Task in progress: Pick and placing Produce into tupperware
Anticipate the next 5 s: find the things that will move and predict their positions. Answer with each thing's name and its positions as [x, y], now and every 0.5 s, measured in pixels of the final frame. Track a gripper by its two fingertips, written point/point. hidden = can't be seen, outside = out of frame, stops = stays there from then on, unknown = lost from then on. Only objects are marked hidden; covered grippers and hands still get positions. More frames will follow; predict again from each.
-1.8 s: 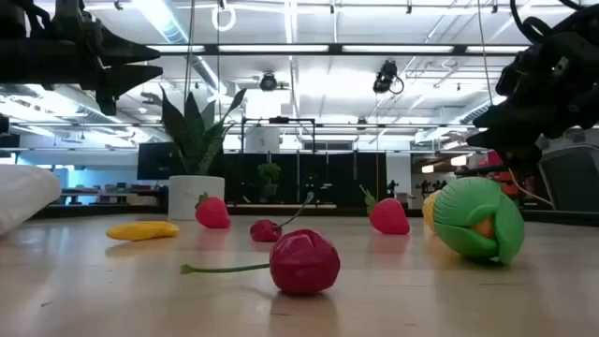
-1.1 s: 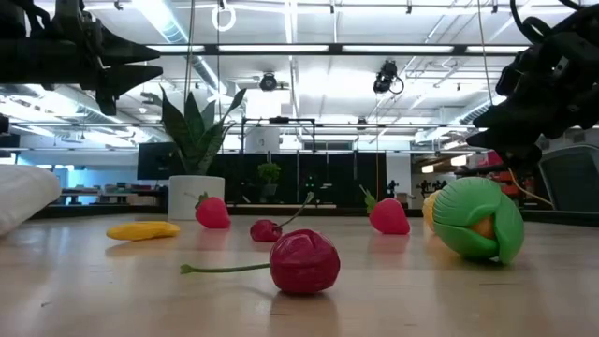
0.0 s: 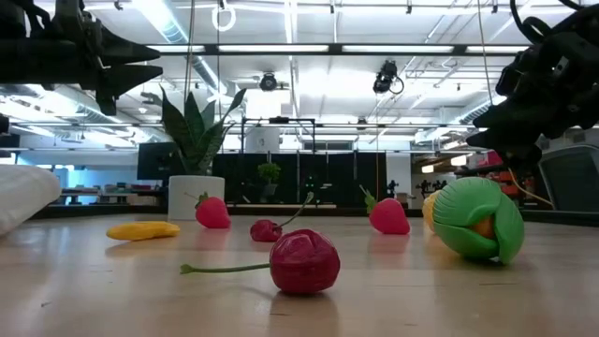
toy corn in green husk: [478, 221] [478, 221] [478, 221] [478, 221] [478, 221] [478, 221] [478, 221] [478, 221] [478, 221] [500, 220] [498, 219]
robot's left gripper: [164, 71]/[161, 55] [162, 57]/[158, 38] [160, 48]/[154, 25] [160, 45]/[154, 24] [163, 63]/[159, 42] [162, 66]/[158, 45] [163, 75]/[160, 55] [158, 68]/[154, 47] stops
robot's right gripper: [473, 125]/[467, 143] [467, 122]/[463, 142] [453, 71]/[450, 97] outside [407, 11]/[399, 21] [438, 72]/[396, 85] [469, 1]/[389, 22] [503, 59]/[398, 76] [520, 108]/[414, 118] [541, 176]/[438, 174] [541, 236]/[447, 223]

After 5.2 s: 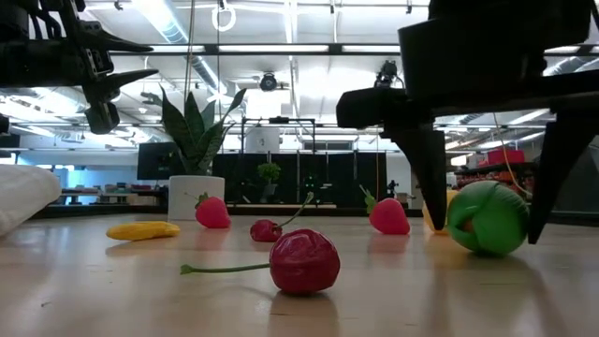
toy corn in green husk: [488, 219] [451, 211] [405, 82] hidden hidden hidden hidden hidden hidden hidden hidden
robot's left gripper: [158, 71]/[154, 51] [158, 73]/[154, 53] [158, 76]/[154, 56] [158, 81]/[154, 61] stops
robot's right gripper: [527, 235]/[439, 223] [487, 231]/[429, 222] [375, 78]/[360, 82] outside outside outside outside outside [522, 15]/[532, 42] [420, 102]/[463, 105] [447, 165]/[496, 164]

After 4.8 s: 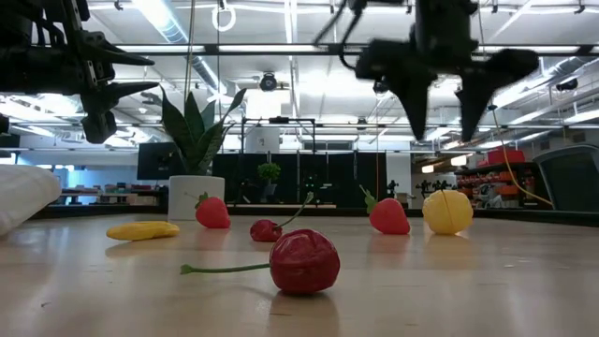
robot's right gripper: [423, 142]/[469, 144] [437, 169]/[484, 168] [404, 164]/[451, 170] [402, 157]/[444, 164] [379, 137]/[426, 148] [371, 132]/[417, 146] [382, 140]/[433, 149] [389, 143]/[439, 151] [401, 148]/[448, 153] [398, 148]/[440, 153] [401, 158]/[442, 162]

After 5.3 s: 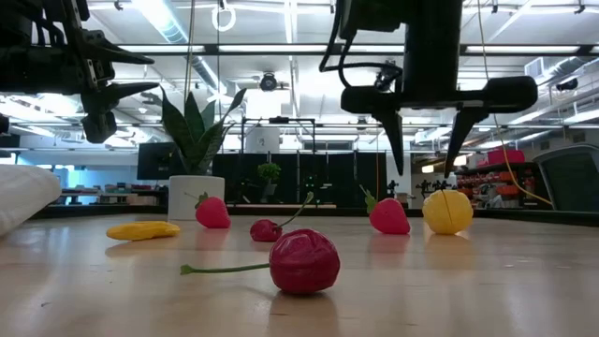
robot's right gripper: [401, 173]/[445, 176] [409, 178]/[455, 179] [409, 178]/[454, 179] [408, 179]/[455, 179] [400, 178]/[478, 178] [410, 178]/[489, 176] [397, 174]/[469, 177] [395, 173]/[464, 178] [384, 170]/[451, 179] [383, 170]/[451, 179] [388, 169]/[462, 178]

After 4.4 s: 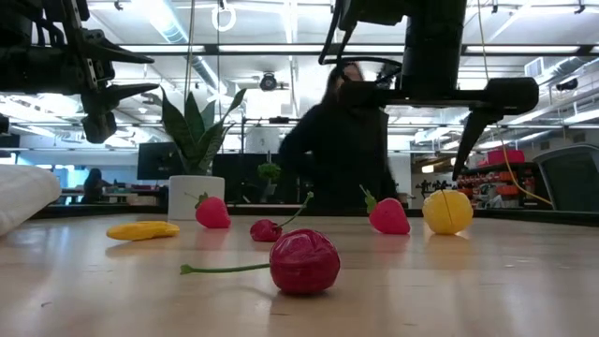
yellow toy bell pepper: [447, 212] [447, 212] [447, 212] [447, 212] [447, 212] [447, 212] [447, 212] [447, 212] [447, 212] [447, 212] [451, 180]
robot's right gripper: [384, 171]/[452, 179] [386, 170]/[458, 179] [399, 167]/[479, 177] [401, 168]/[482, 177] [422, 174]/[513, 174] [420, 187]/[503, 190] [409, 196]/[483, 202] [409, 210]/[484, 217] [413, 220]/[481, 228] [419, 224]/[470, 231] [414, 207]/[459, 214]

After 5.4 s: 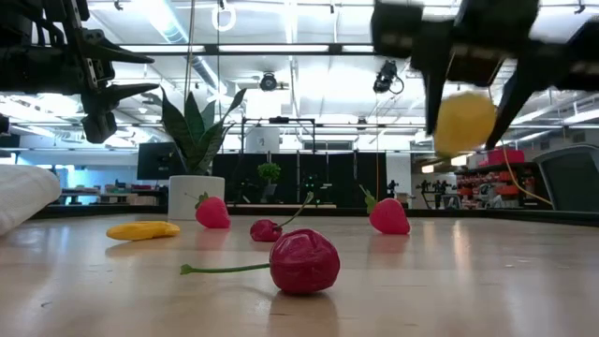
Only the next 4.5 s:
yellow toy bell pepper: [464, 124] [554, 24] hidden hidden hidden hidden hidden hidden hidden hidden
robot's right gripper: [429, 132]/[484, 146] [513, 27]/[596, 41] outside outside outside outside outside [476, 6]/[536, 27] [385, 25]/[418, 47] [362, 10]/[392, 37]

